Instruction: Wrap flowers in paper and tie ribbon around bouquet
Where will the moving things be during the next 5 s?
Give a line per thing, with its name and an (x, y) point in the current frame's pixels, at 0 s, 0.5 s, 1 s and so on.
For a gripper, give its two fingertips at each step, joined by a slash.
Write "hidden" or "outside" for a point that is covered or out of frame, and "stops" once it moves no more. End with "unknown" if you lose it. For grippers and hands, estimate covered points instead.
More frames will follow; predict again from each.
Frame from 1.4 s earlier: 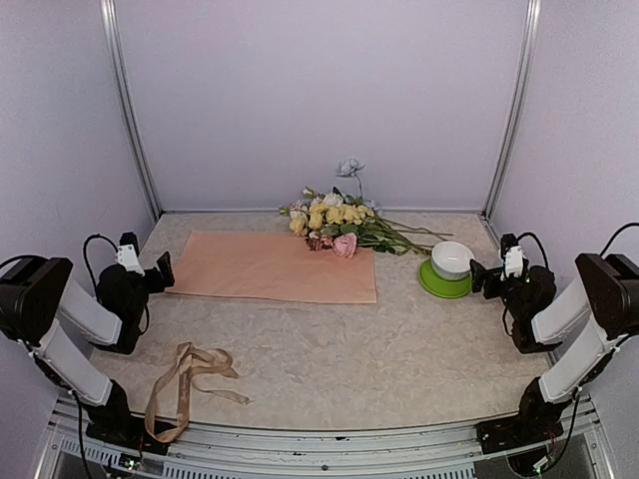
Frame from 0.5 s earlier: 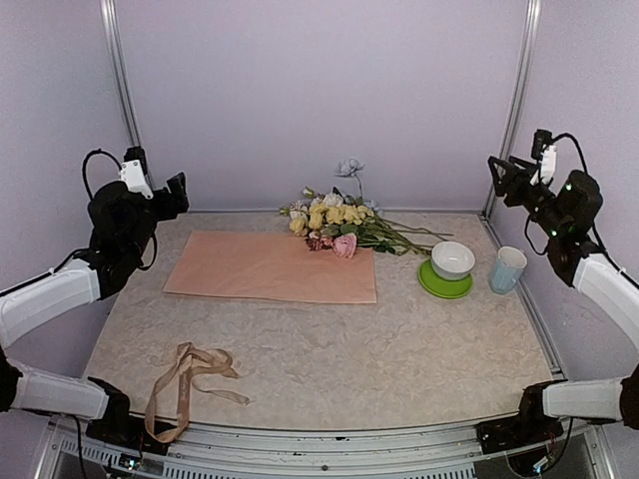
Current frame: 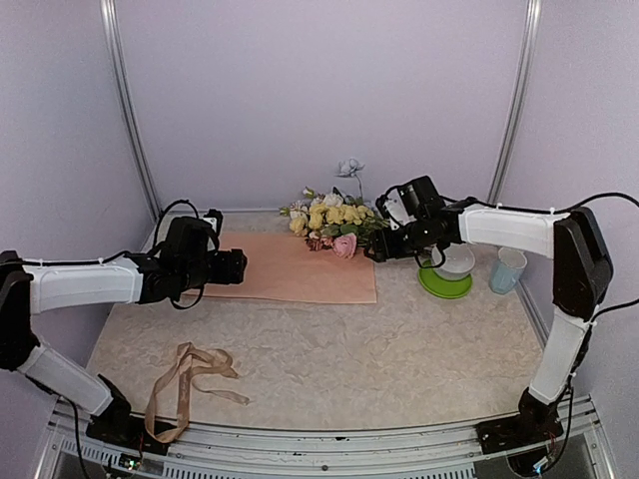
peach and cream wrapping paper: (274, 267) (266, 261) (258, 254) (254, 249) (265, 257) (286, 275) (288, 289) (289, 303) (290, 307) stops
robot's left gripper: (213, 259)/(245, 260) (233, 298)/(265, 304) (240, 318)/(270, 323) (254, 300)/(284, 307) (234, 293)/(264, 296) (205, 298)/(235, 294) (198, 265)/(229, 259) (187, 265)/(216, 257) (297, 252)/(320, 262) (277, 286)/(308, 299) (299, 306)/(304, 308)
robot's right gripper: (366, 252)/(389, 249) (353, 291)/(370, 291) (332, 285)/(344, 291) (326, 274)/(328, 276) (321, 279)/(322, 279) (336, 232)/(336, 232) (333, 156)/(333, 156) (282, 371)/(281, 371) (274, 382)/(274, 382) stops

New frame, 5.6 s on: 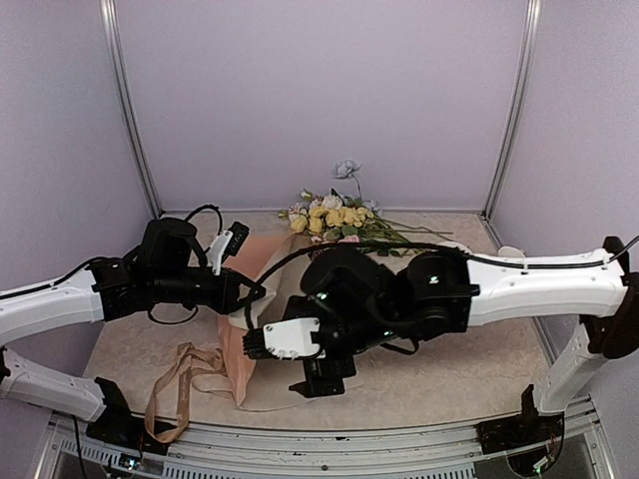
peach and cream wrapping paper: (275, 317) (270, 317) (272, 319) (274, 308) (272, 279) (268, 264) (272, 256) (291, 188) (310, 204) (307, 273) (306, 316)
robot's left gripper: (264, 291)/(264, 291) (229, 268)/(229, 268) (214, 279)/(214, 279) (225, 242)/(225, 242) (219, 185)/(219, 185) (227, 176)/(227, 176) (217, 168)/(217, 168) (180, 115)/(180, 115) (206, 135)/(206, 135) (201, 265)/(201, 265) (204, 285)/(204, 285)
robot's right gripper: (291, 386)/(284, 327) (346, 279)/(370, 269) (322, 337)/(347, 330) (306, 339)/(329, 338) (298, 362)/(308, 311) (340, 383)/(355, 337) (359, 328)/(359, 328) (384, 118)/(385, 118) (397, 104)/(397, 104) (320, 336)/(320, 327) (319, 395)/(309, 345)

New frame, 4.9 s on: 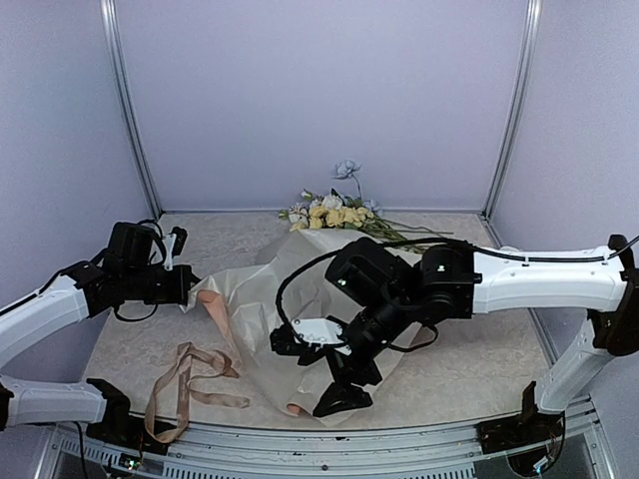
peach and cream wrapping paper: (305, 313) (315, 335) (331, 353) (312, 358) (311, 351) (290, 339) (282, 337) stops
white rose stem with broad leaves: (349, 214) (349, 214) (349, 214) (349, 214) (349, 214) (349, 214) (349, 214) (349, 214) (349, 214) (354, 192) (358, 168)
robot's left gripper: (204, 286)/(204, 286) (194, 298)/(196, 298) (164, 256)/(187, 250) (209, 327)/(243, 327) (222, 306)/(257, 314) (203, 283)/(237, 293) (198, 269)/(231, 281) (214, 221)/(251, 229) (228, 239)/(263, 249) (236, 244)/(270, 255) (236, 244)/(270, 255)
robot's right gripper: (315, 412)/(302, 363) (364, 301)/(391, 281) (373, 340)/(400, 324) (353, 346)/(380, 331) (363, 325)/(391, 311) (351, 350)/(375, 335) (346, 305)/(371, 292) (405, 197)/(420, 193) (409, 236)/(428, 224) (412, 235)/(414, 234) (415, 229)/(416, 227)

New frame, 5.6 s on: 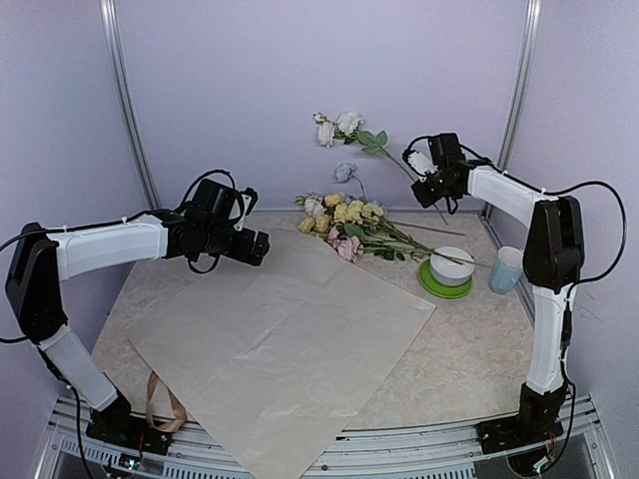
white rose stem with broad leaves: (363, 142) (358, 183) (274, 168) (265, 156) (256, 175) (261, 232) (266, 270) stops
pink flower stem: (371, 247) (371, 247) hidden hidden hidden hidden (371, 247) (371, 247) (371, 247) (373, 246) (377, 234)
robot's left gripper: (233, 237)/(268, 249) (230, 241)/(265, 253) (274, 224)/(296, 223) (285, 217)/(289, 215) (277, 230)/(278, 229) (273, 307)/(273, 307) (263, 307)/(280, 302) (247, 270)/(278, 267) stops
robot's right gripper: (420, 193)/(421, 192) (387, 240)/(388, 240) (302, 253)/(303, 253) (283, 254)/(283, 254) (283, 266)/(291, 262) (339, 221)/(356, 213) (394, 215)/(409, 207) (398, 246)/(407, 235) (398, 253)/(404, 243) (399, 260)/(406, 247) (409, 251)/(410, 250)

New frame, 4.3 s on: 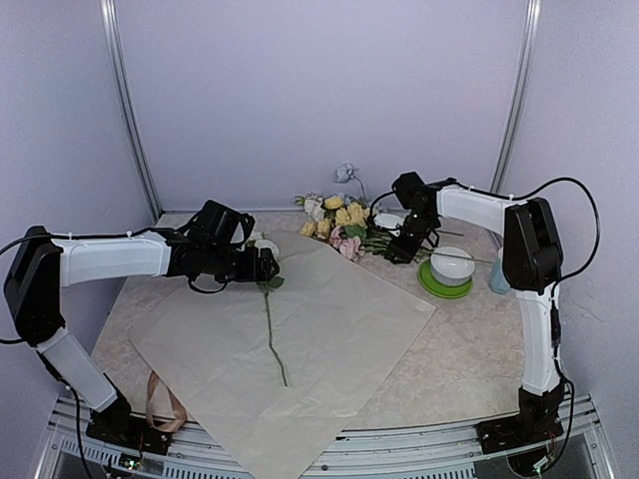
pink flower stem: (371, 247) (375, 243) (384, 202) (340, 188) (295, 174) (261, 189) (238, 226) (238, 256) (238, 272) (233, 281) (230, 285)
robot's left gripper: (247, 272)/(278, 270) (247, 272)/(278, 271) (246, 273)/(278, 272) (249, 259)/(278, 262) (288, 260)/(298, 266) (296, 255)/(296, 255) (260, 279)/(261, 279) (248, 317)/(249, 317) (253, 303)/(261, 298) (241, 299)/(268, 291) (240, 291)/(271, 288)
robot's right gripper: (393, 262)/(402, 247) (407, 257)/(408, 255) (421, 217)/(422, 216) (354, 195)/(355, 195) (273, 218)/(273, 218) (267, 224)/(267, 224) (303, 211)/(324, 215) (351, 202)/(381, 196) (391, 215)/(415, 204) (419, 215)/(441, 204) (409, 232)/(425, 220)

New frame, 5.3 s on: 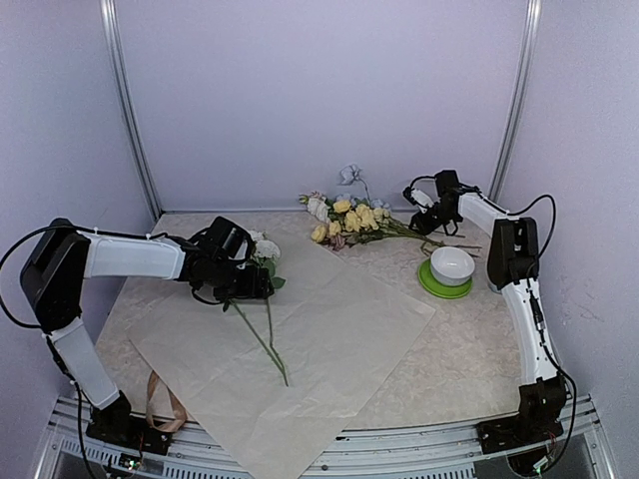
white flower stem with buds: (338, 212) (342, 213) (339, 214) (340, 214) (340, 214) (340, 214) (344, 211) (348, 199) (354, 180) (345, 170) (339, 154)
blue flower stem: (368, 205) (372, 209) (372, 209) (372, 209) (373, 208) (373, 208) (375, 206) (379, 199) (385, 186) (385, 208) (385, 208)
robot's left gripper: (242, 293)/(273, 291) (244, 292)/(274, 291) (246, 290)/(276, 289) (246, 290)/(276, 289) (245, 291)/(276, 290) (245, 291)/(276, 290) (245, 292)/(276, 291) (245, 292)/(276, 291) (245, 293)/(276, 293) (243, 295)/(274, 295) (240, 274)/(268, 273)
robot's right gripper: (412, 230)/(419, 226) (414, 241)/(418, 238) (410, 228)/(417, 223) (415, 244)/(420, 240) (419, 242)/(426, 237) (414, 236)/(423, 229) (418, 238)/(423, 235) (419, 236)/(420, 235) (426, 194)/(427, 193) (411, 194)/(412, 194) (380, 190)/(381, 190)

